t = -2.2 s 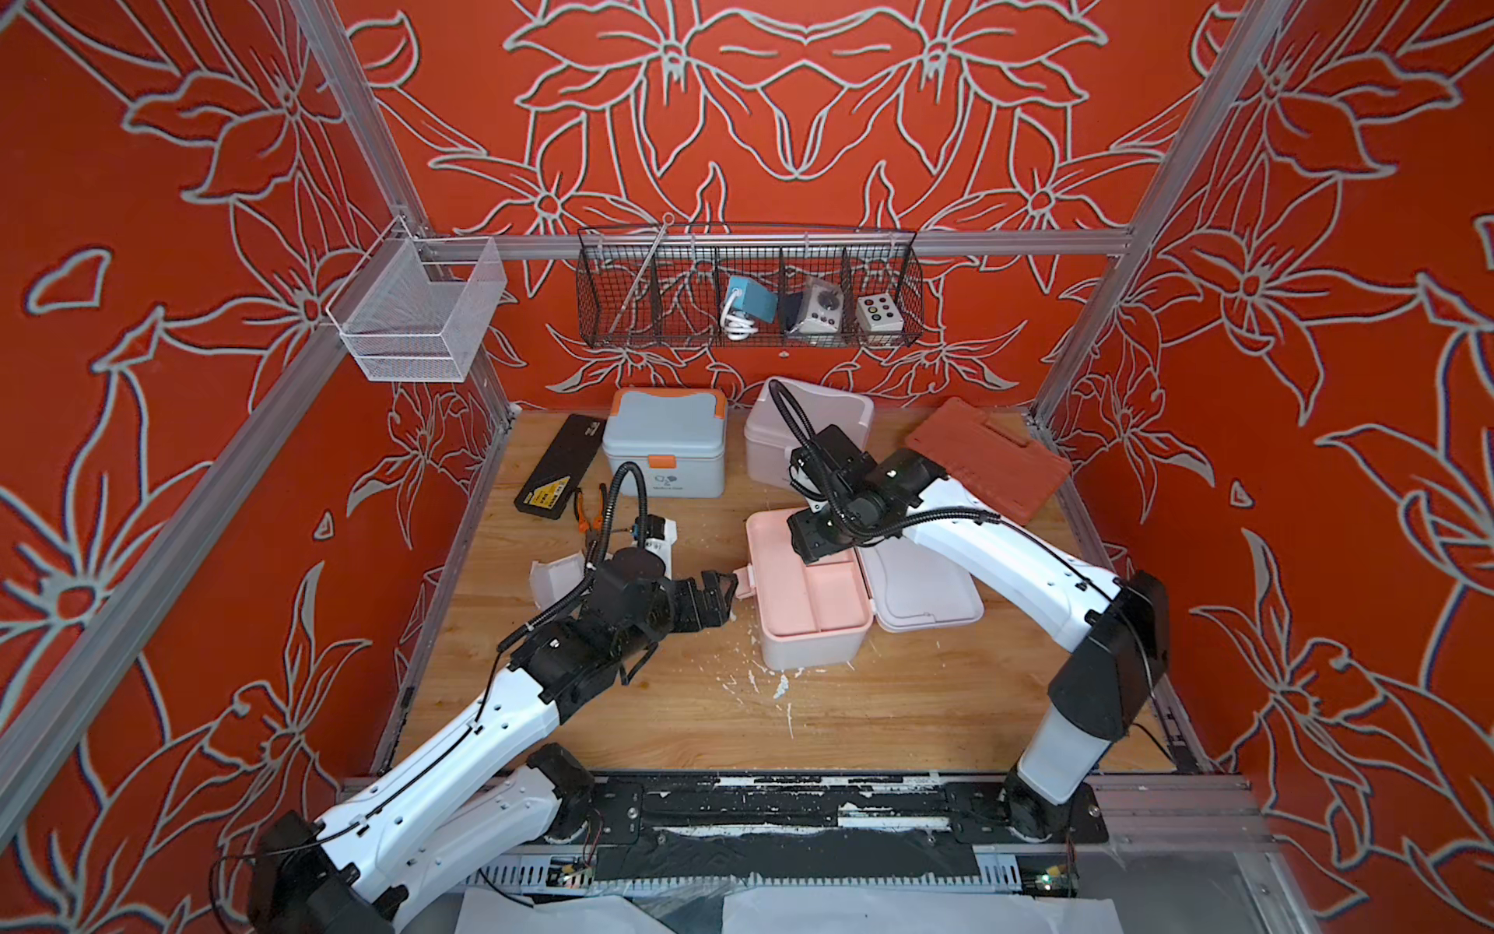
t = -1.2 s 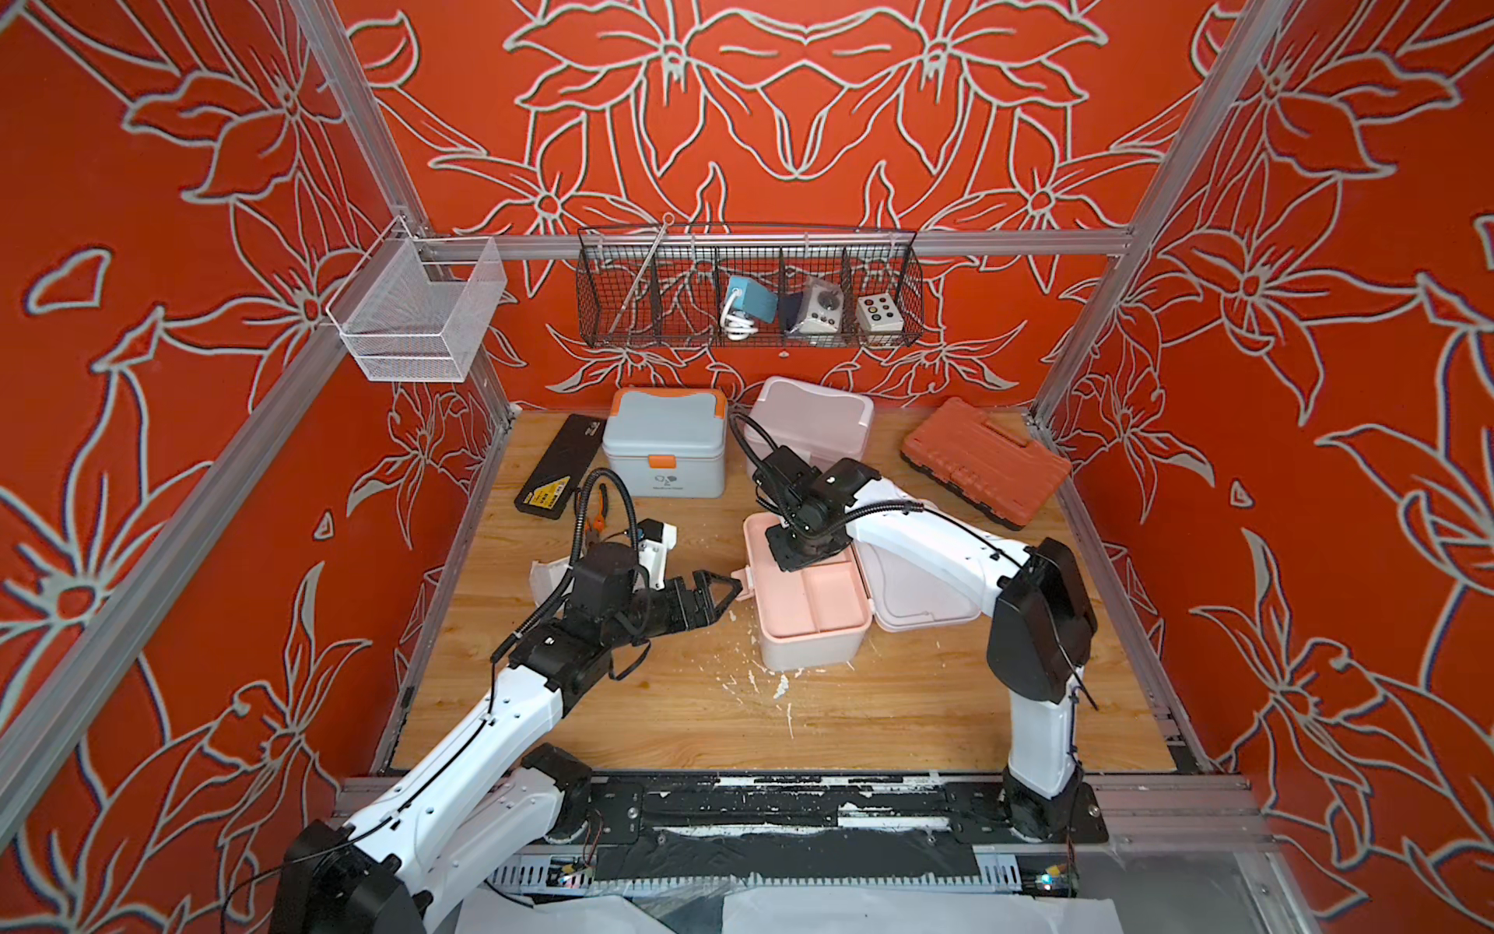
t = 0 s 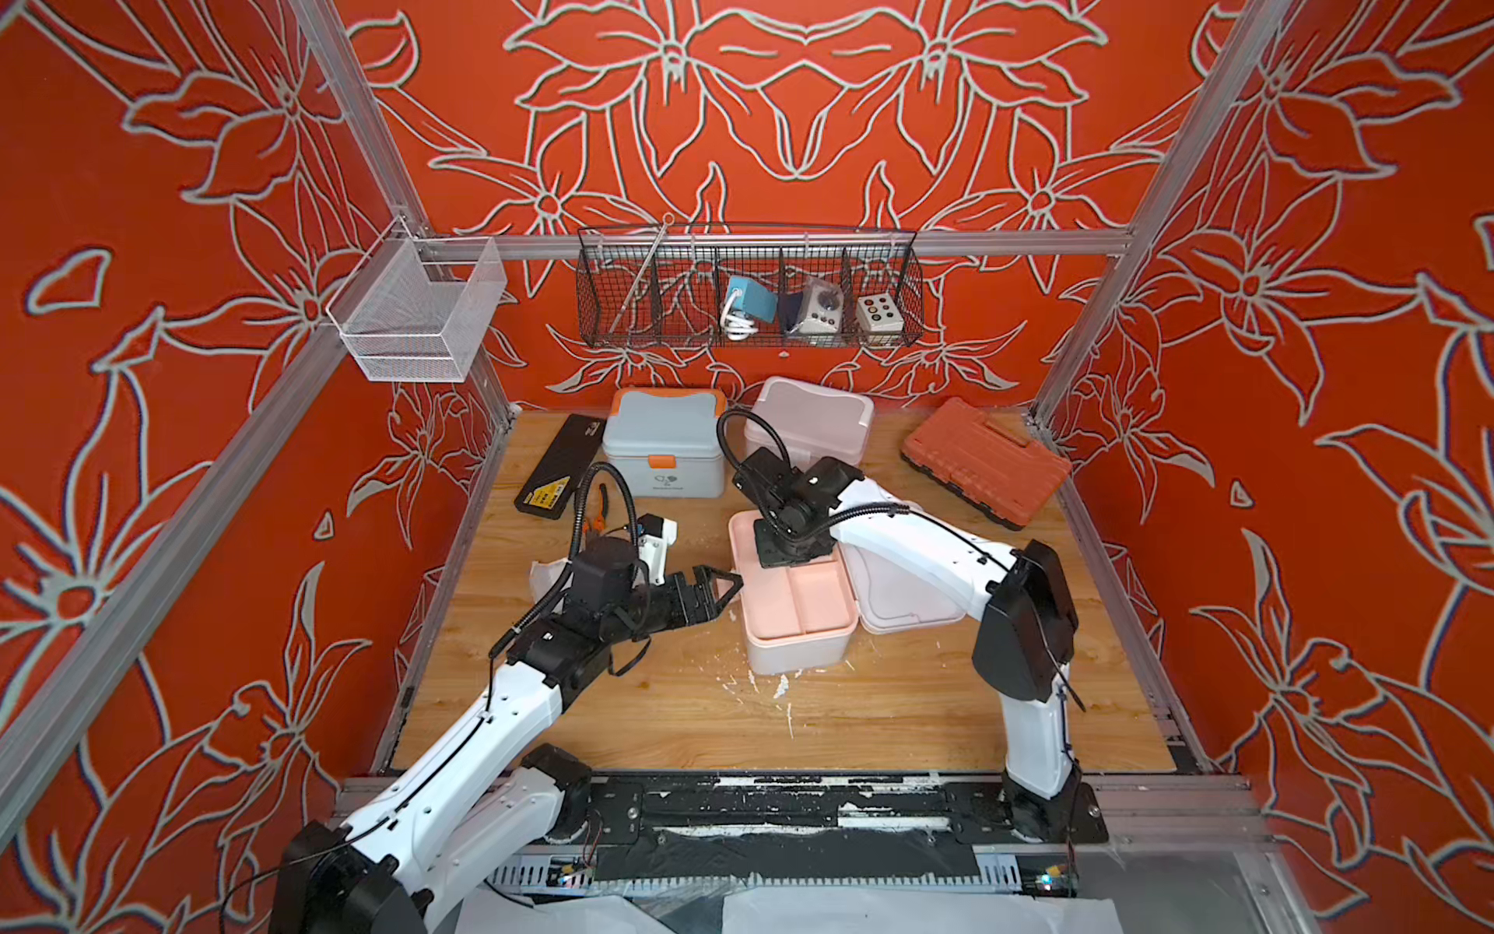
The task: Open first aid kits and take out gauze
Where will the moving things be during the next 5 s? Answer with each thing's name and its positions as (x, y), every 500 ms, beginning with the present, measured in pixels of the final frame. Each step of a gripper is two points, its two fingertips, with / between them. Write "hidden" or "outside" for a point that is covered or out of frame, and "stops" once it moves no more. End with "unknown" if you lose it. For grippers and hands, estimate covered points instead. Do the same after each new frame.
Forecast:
pink divided tray: (791, 572) (791, 565) (797, 550) (860, 548) (893, 558) (910, 567) (903, 564) (864, 549) (805, 549) (800, 558) (795, 567)
robot's left gripper: (700, 592)/(740, 581) (697, 591)/(738, 579) (692, 585)/(732, 575) (674, 552)/(715, 551) (659, 552)/(700, 559) (664, 550)/(706, 554) (674, 549)/(715, 552) (681, 559)/(722, 554) (659, 581)/(691, 562) stops
robot's right gripper: (783, 554)/(785, 553) (785, 548)/(787, 548) (790, 531)/(792, 530) (841, 512)/(843, 512) (913, 536)/(915, 535) (903, 531)/(904, 531) (898, 528)/(899, 528) (857, 514)/(858, 514) (792, 527)/(794, 527) (782, 549)/(784, 549) (784, 555)/(787, 555)

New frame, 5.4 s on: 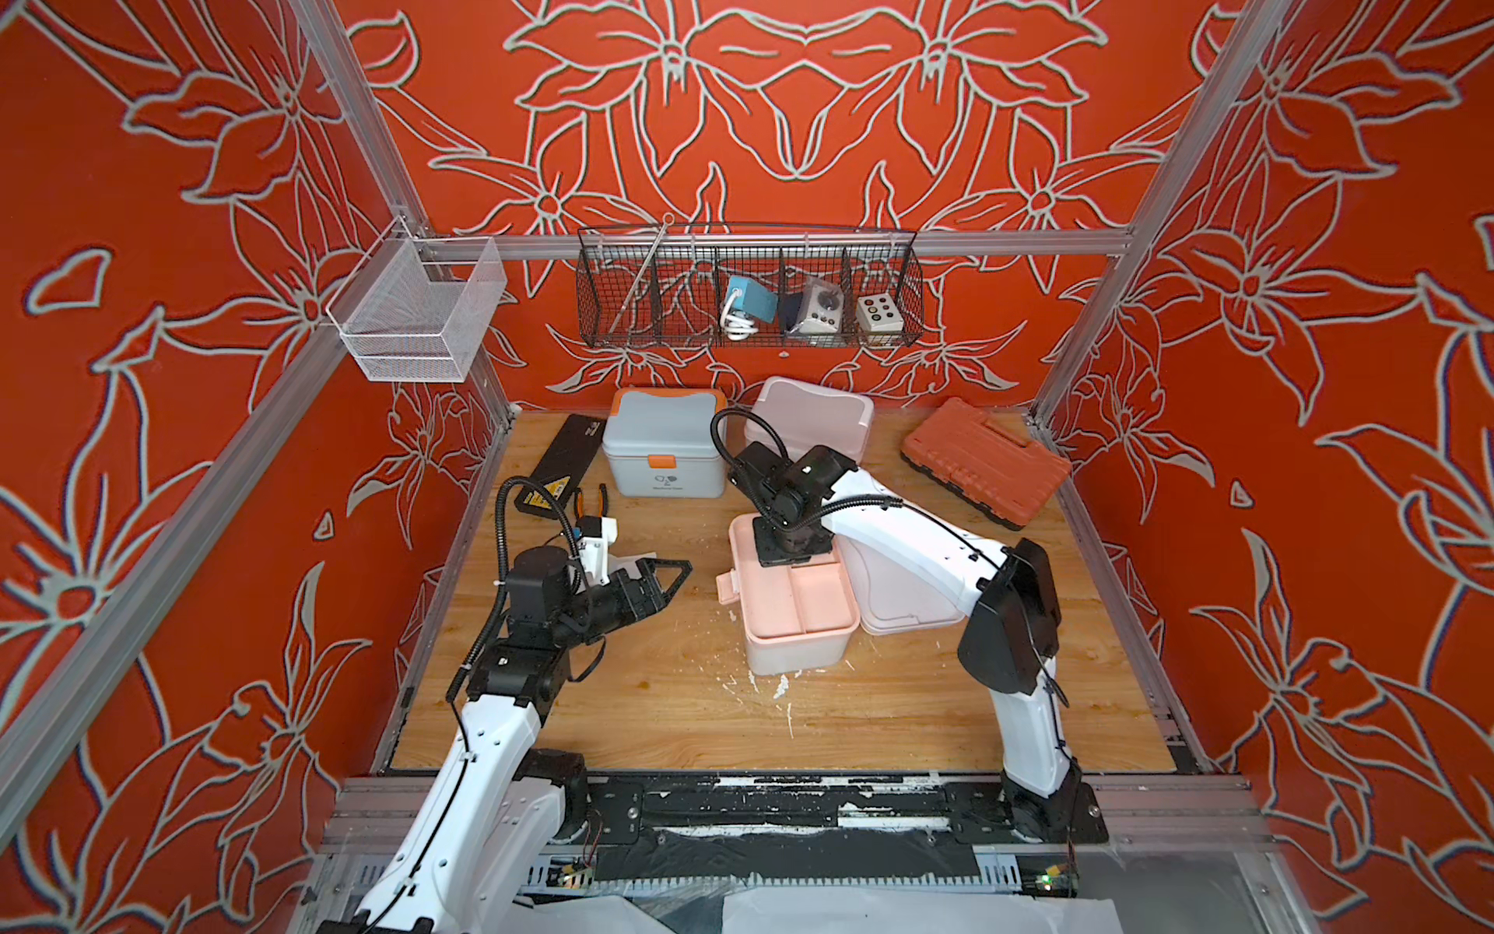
robot's left gripper: (657, 583)/(689, 567) (656, 584)/(689, 567) (656, 585)/(689, 569) (657, 586)/(689, 570) (659, 575)/(690, 561) (713, 593)/(749, 585) (718, 601)/(766, 588) (702, 588)/(749, 579) (707, 587)/(753, 585) (711, 601)/(756, 600) (716, 624)/(757, 620)
robot's right gripper: (785, 556)/(787, 556) (784, 556)/(785, 555) (781, 556)/(783, 556) (760, 561)/(790, 557) (768, 538)/(828, 528) (869, 551)/(929, 551) (919, 541)/(973, 563) (930, 537)/(974, 566) (899, 544)/(928, 568) (900, 558)/(929, 582) (894, 563)/(919, 589)

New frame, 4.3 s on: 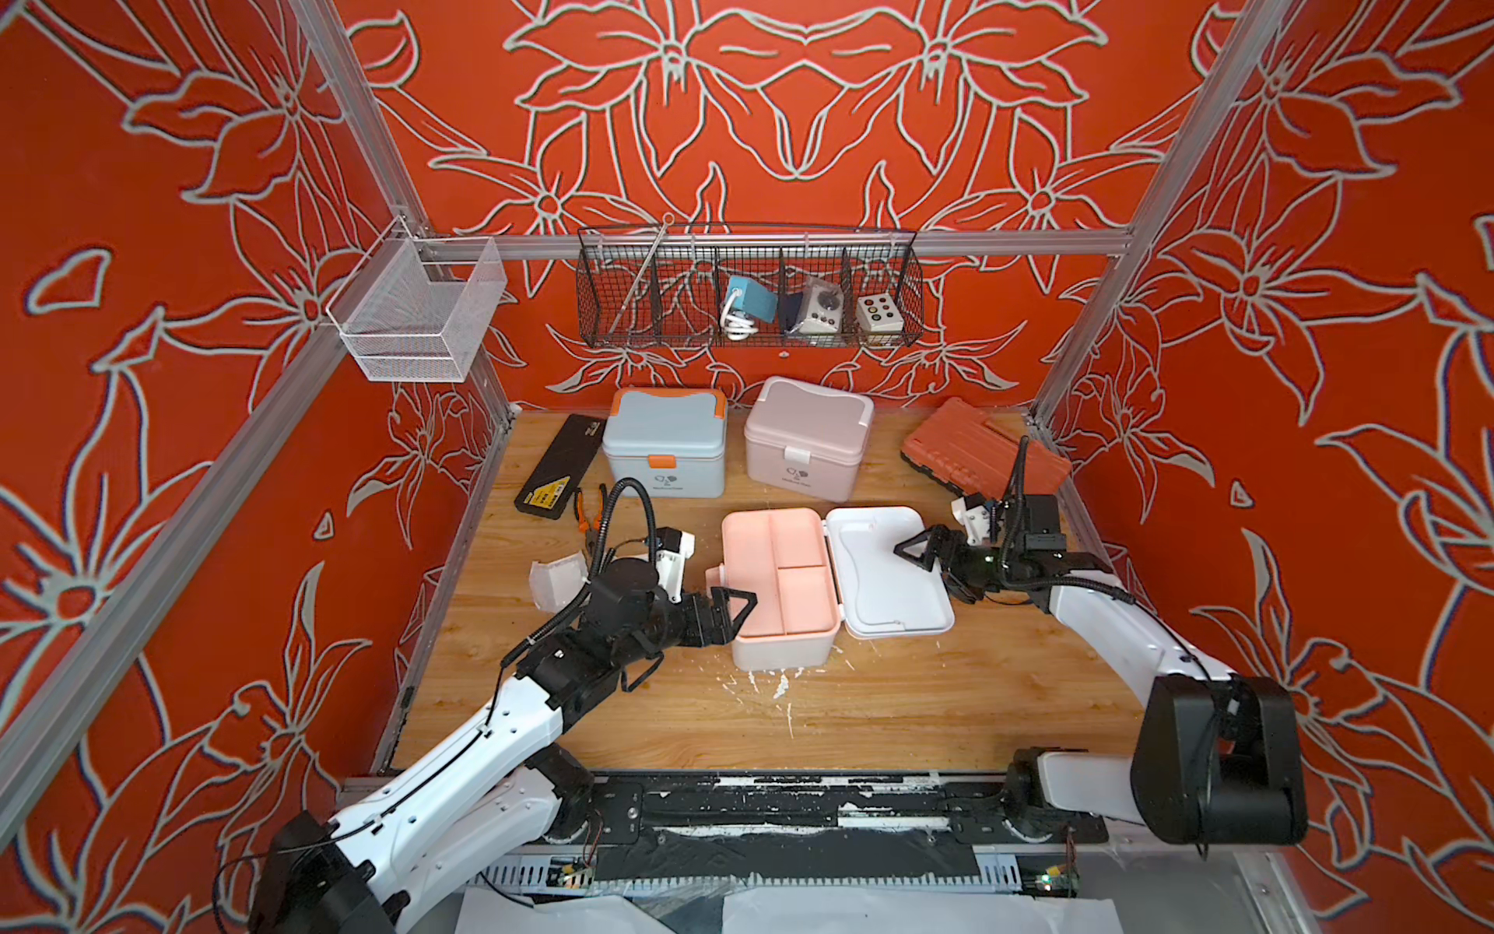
white first aid box with hinged lid: (831, 588) (830, 587) (822, 583) (806, 574) (790, 574) (779, 581) stops
robot's left gripper: (710, 600)/(754, 599) (716, 607)/(758, 605) (721, 625)/(760, 621) (726, 623)/(764, 620) (723, 620)/(761, 618) (686, 606)/(730, 602) (675, 595)/(723, 591) (677, 585)/(722, 580) (691, 598)/(729, 590) (674, 599)/(710, 584) (682, 602)/(715, 587)
robot's right gripper: (896, 550)/(922, 574) (897, 566)/(926, 591) (900, 553)/(923, 578) (882, 529)/(898, 546) (810, 556)/(827, 558) (788, 578)/(809, 576) (791, 573)/(821, 565) (814, 550)/(848, 553) (780, 554)/(802, 551) (744, 570)/(766, 562) (754, 576)/(778, 566)

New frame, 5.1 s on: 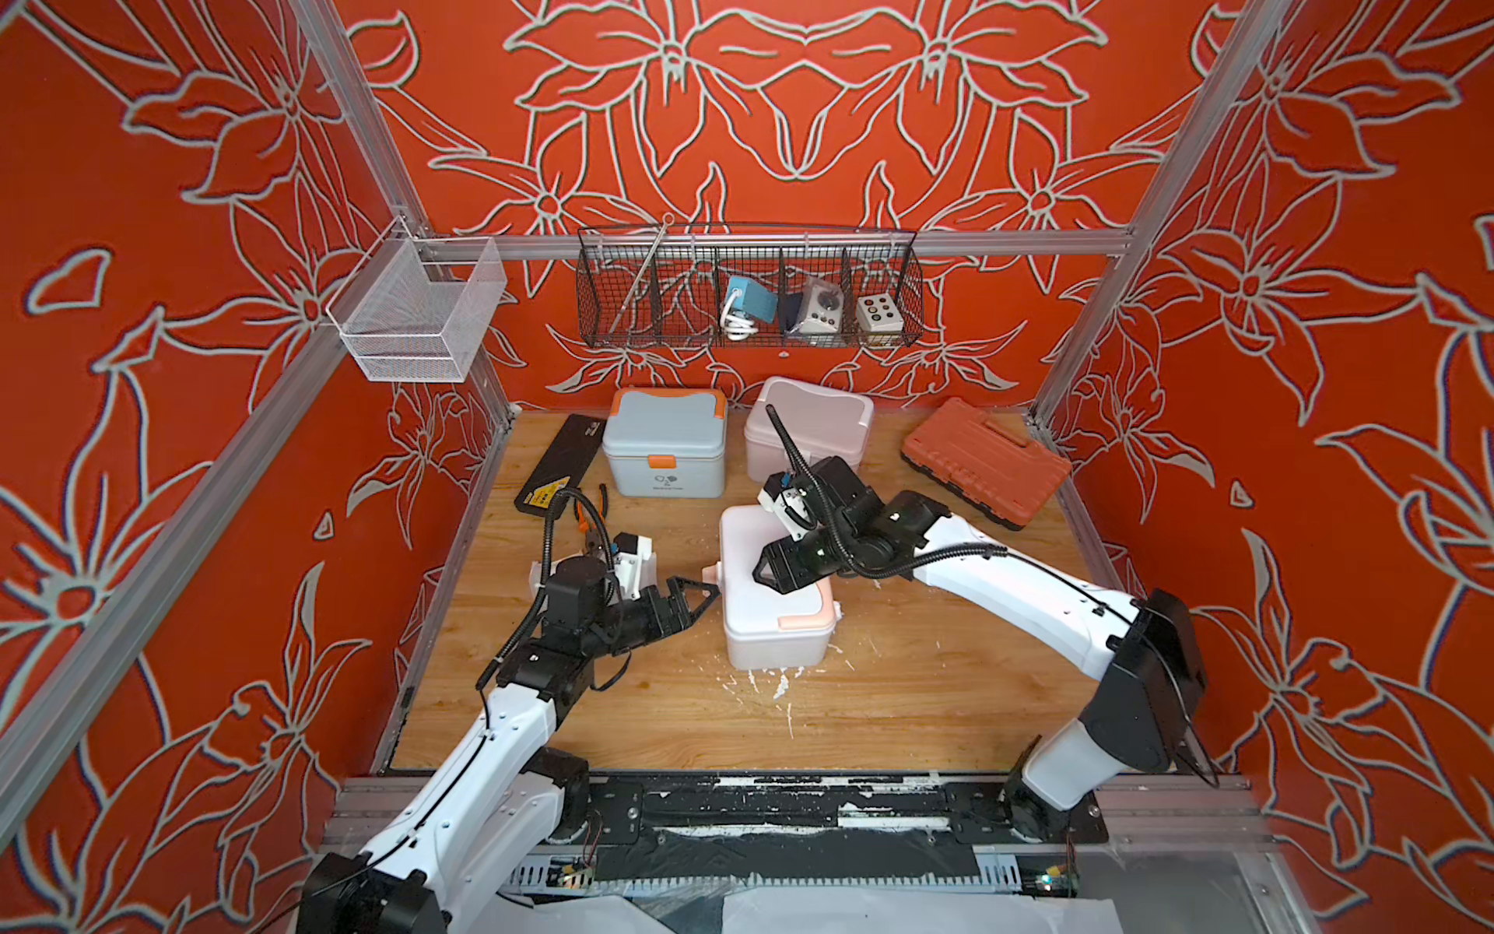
robot's left gripper: (686, 607)/(718, 591) (722, 624)/(755, 613) (740, 627)/(774, 620) (695, 602)/(723, 584) (716, 594)/(735, 572) (737, 589)/(748, 570) (735, 591)/(746, 571) (727, 582)/(737, 564) (731, 589)/(739, 566) stops
robot's right gripper: (757, 576)/(785, 564) (779, 573)/(814, 560) (785, 575)/(819, 562) (771, 580)/(794, 569) (766, 580)/(785, 571) stops

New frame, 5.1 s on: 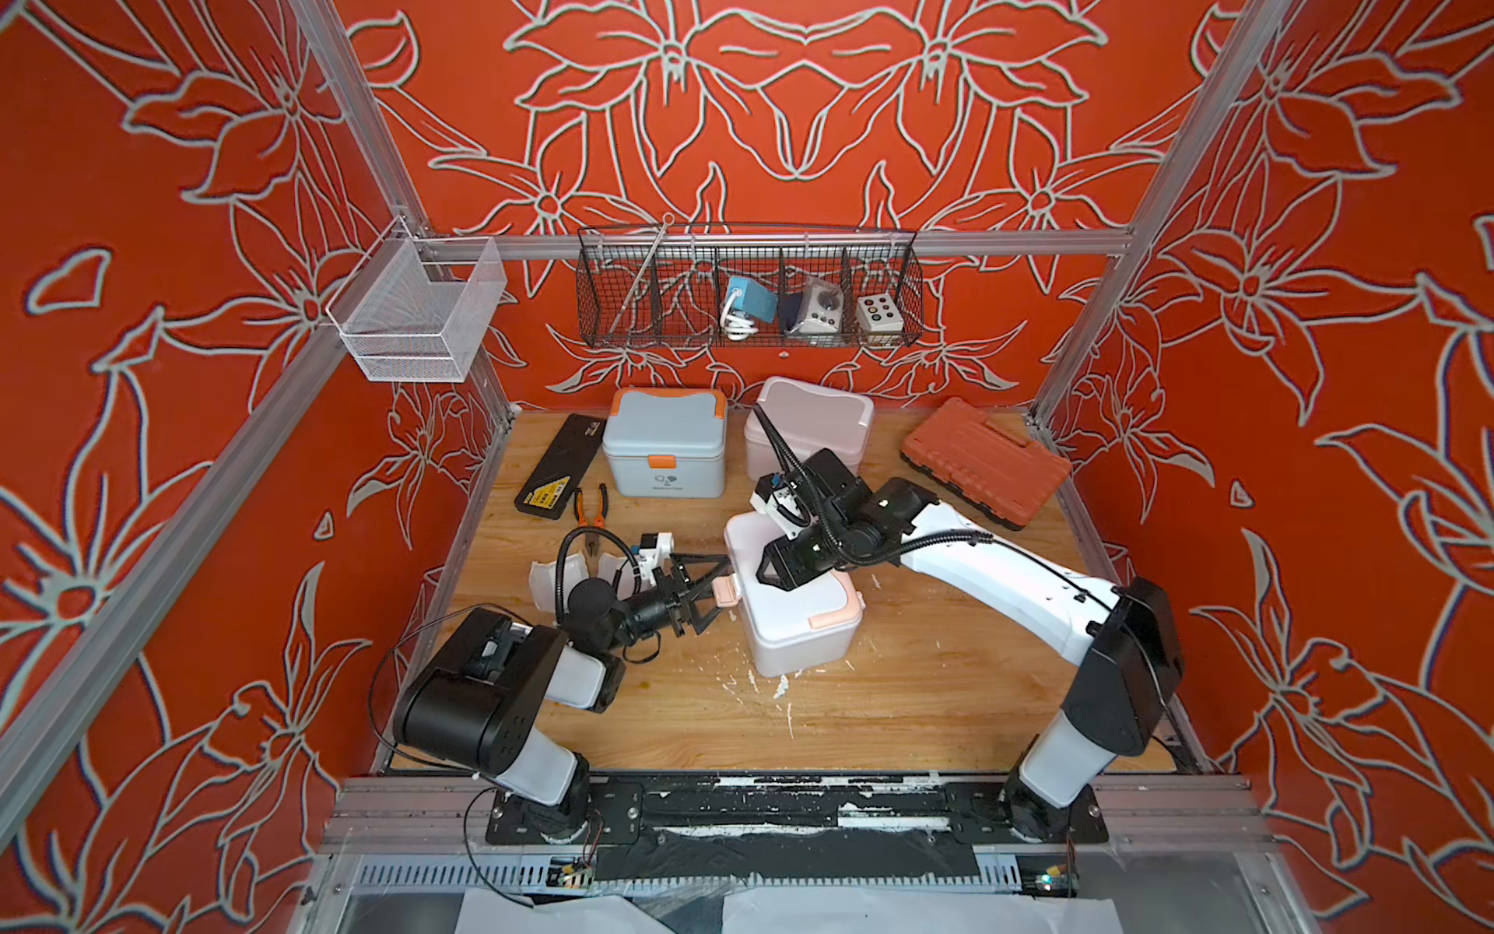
white first aid box with hinged lid: (794, 591) (796, 591) (796, 591) (796, 591) (796, 591) (799, 590) (807, 585) (812, 581) (817, 581) (882, 600) (969, 612)
robot's left gripper: (733, 593)/(729, 563) (723, 589)/(730, 564) (711, 585)/(729, 563) (732, 587)/(753, 567) (732, 587)/(754, 566) (733, 583)/(756, 562) (750, 588)/(774, 566) (742, 564)/(774, 548) (758, 560)/(793, 544) (824, 577)/(861, 570) (908, 612)/(949, 608)
robot's right gripper: (759, 579)/(777, 570) (757, 578)/(776, 569) (757, 578)/(776, 569) (757, 578)/(776, 569) (763, 579)/(782, 569) (794, 582)/(818, 570) (793, 581)/(816, 568) (832, 562)/(874, 545) (847, 579)/(892, 568) (888, 594)/(940, 586) (974, 576)/(1049, 584)

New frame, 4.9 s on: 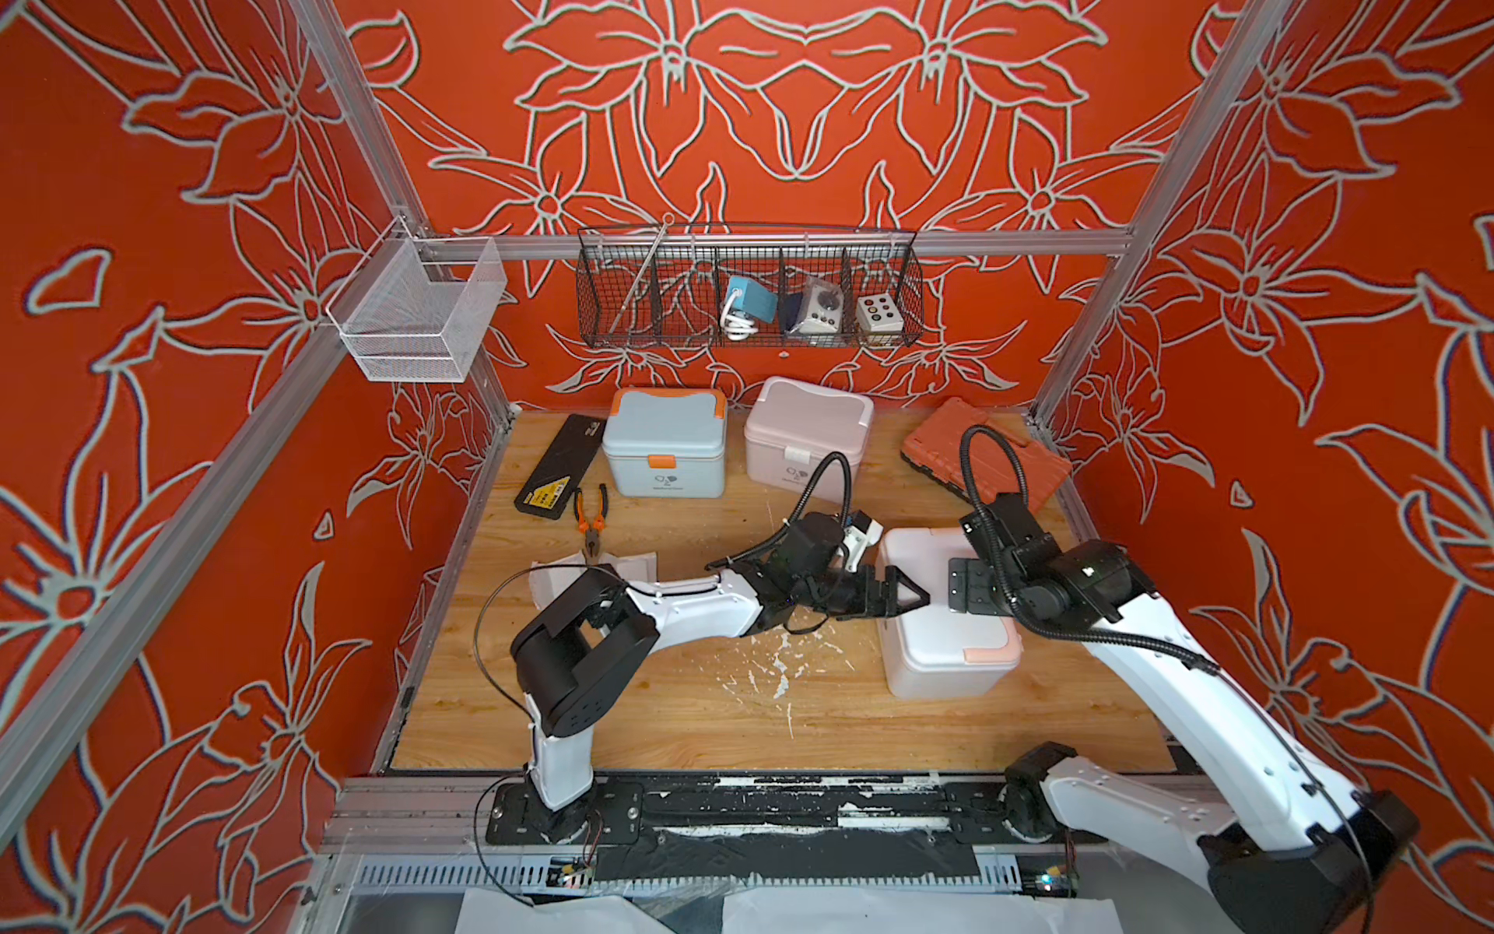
white first aid box with hinged lid: (948, 612) (975, 612) (983, 612) (1020, 607) (1060, 601) (1074, 600) stops
robot's left gripper: (889, 605)/(929, 601) (832, 589)/(869, 580) (728, 564)/(766, 556) (718, 572)/(757, 564) (717, 574)/(757, 566) (725, 558)/(767, 548) (743, 450)/(790, 438) (756, 391)/(796, 389) (765, 404)/(803, 402) (785, 443)/(825, 443) (745, 386)/(795, 384)
robot's right gripper: (964, 583)/(1037, 588) (927, 582)/(980, 581) (845, 614)/(896, 599) (890, 604)/(942, 599) (933, 587)/(988, 592) (941, 575)/(995, 586) (887, 473)/(920, 487) (871, 422)/(890, 437) (862, 422)/(880, 439) (863, 441)/(882, 458) (863, 412)/(884, 432)

